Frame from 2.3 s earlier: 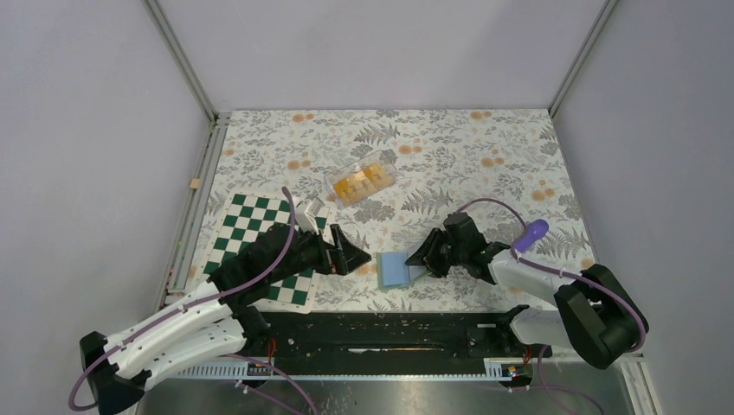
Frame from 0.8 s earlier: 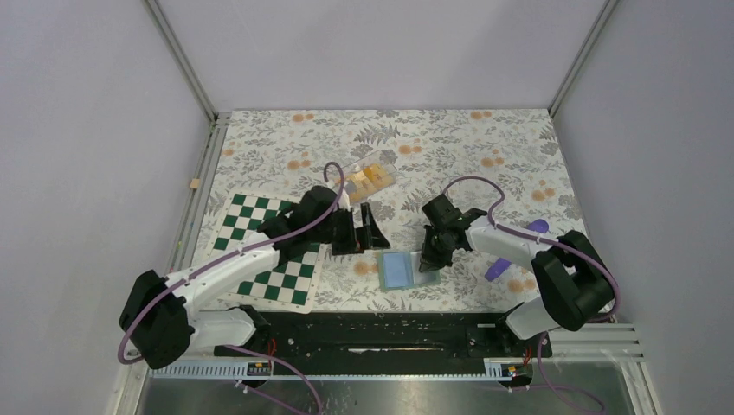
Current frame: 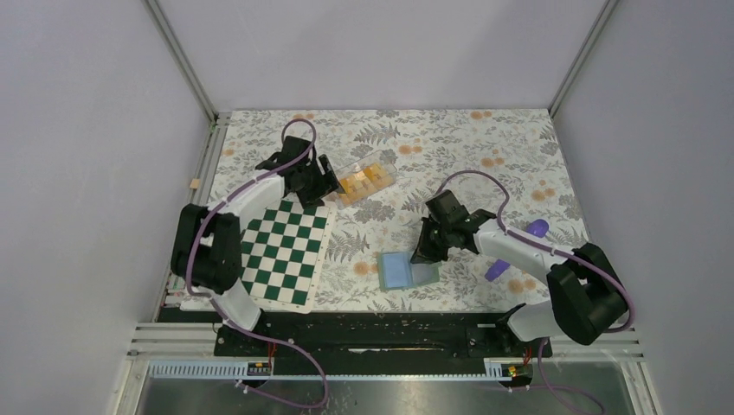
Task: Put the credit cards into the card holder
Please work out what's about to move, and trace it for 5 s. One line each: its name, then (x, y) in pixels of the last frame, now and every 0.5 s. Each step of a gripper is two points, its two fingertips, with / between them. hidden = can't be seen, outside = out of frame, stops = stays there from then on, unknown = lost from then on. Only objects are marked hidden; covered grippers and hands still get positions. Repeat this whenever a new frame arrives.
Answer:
clear plastic box of orange cards: (362, 180) (366, 180) (383, 208) (383, 213) (380, 214) (376, 213) stops
orange credit card: (374, 174) (377, 174) (396, 207) (397, 213) (394, 214) (390, 214) stops
robot's left gripper: (325, 203)/(343, 192) (335, 199)/(340, 197) (351, 217)/(352, 217) (340, 210)/(352, 208) (381, 211)/(392, 210) (387, 217)/(396, 215) (390, 216)/(391, 216) (400, 208)/(401, 208) (381, 212)/(393, 212) (383, 215)/(392, 215) (391, 217)/(393, 217)
robot's right gripper: (412, 260)/(412, 260) (416, 240)/(418, 241) (425, 236)/(428, 237) (424, 230)/(436, 233) (412, 222)/(424, 226) (407, 222)/(410, 222) stops

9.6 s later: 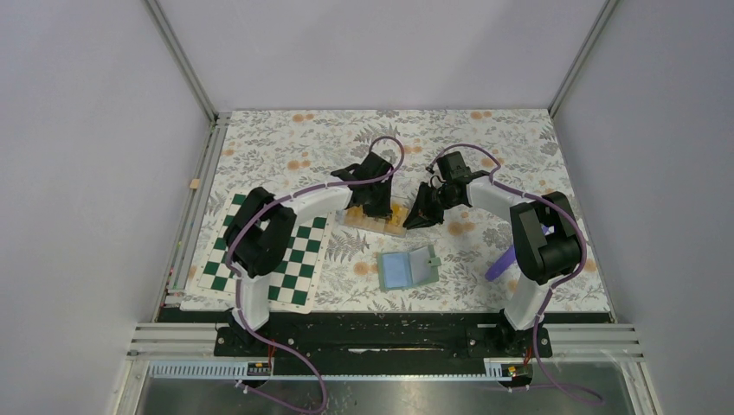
orange credit card: (390, 217) (387, 219) (387, 219) (387, 219) (385, 220) (386, 220) (388, 219) (390, 216) (386, 211) (390, 238) (394, 247)
robot's left gripper: (391, 218)/(392, 218) (403, 216)/(408, 216) (401, 215)/(406, 215) (398, 216)/(406, 215) (392, 218)/(403, 215) (388, 220)/(398, 217) (392, 219)/(395, 218) (389, 214)/(389, 214) (380, 207)/(380, 207) (383, 238)/(383, 238) (383, 239)/(384, 237)
robot's right gripper: (404, 226)/(406, 227) (403, 227)/(405, 228) (403, 227)/(404, 228) (403, 227)/(404, 228) (401, 227)/(402, 228) (400, 228)/(404, 230) (400, 228)/(404, 230) (403, 216)/(418, 223) (412, 218)/(428, 223) (402, 239)/(408, 246) (393, 237)/(393, 237)

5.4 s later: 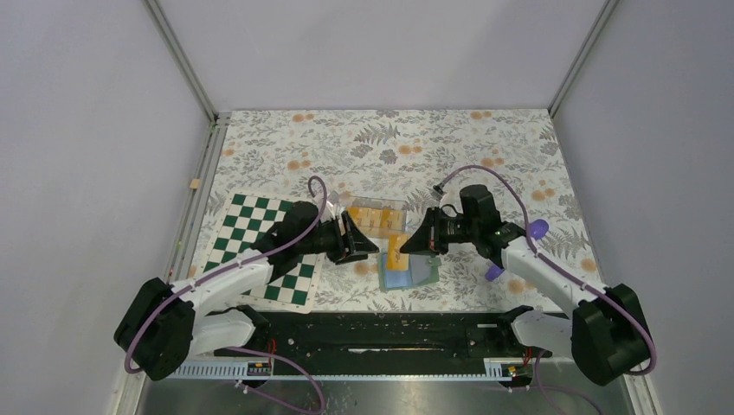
orange credit card: (398, 252) (420, 257) (416, 260) (413, 264) (413, 269) stops
robot's left gripper: (368, 255)/(378, 249) (370, 277)/(377, 273) (375, 276)/(377, 275) (379, 275)/(379, 275) stops
robot's right gripper: (401, 249)/(401, 249) (422, 253)/(422, 253) (419, 256)/(419, 256) (415, 259)/(415, 259) (416, 269)/(416, 269) (413, 271)/(413, 271) (410, 269)/(410, 269) (412, 261)/(412, 261) (416, 265)/(416, 265) stops

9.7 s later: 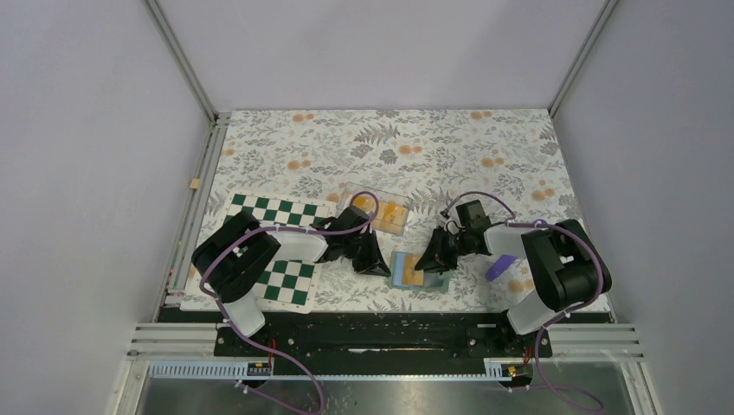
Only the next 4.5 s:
orange credit card: (414, 271) (413, 271) (409, 271) (405, 271) stops
robot's left gripper: (389, 274)/(389, 274) (389, 274)/(389, 274) (388, 274)/(388, 273) (378, 274)/(380, 273) (367, 269)/(382, 264) (384, 267)/(393, 264) stops
robot's right gripper: (415, 268)/(417, 269) (413, 267)/(419, 270) (404, 269)/(412, 273) (403, 272)/(412, 275) (392, 271)/(402, 275) (412, 278)/(420, 279) (414, 282)/(415, 283) stops

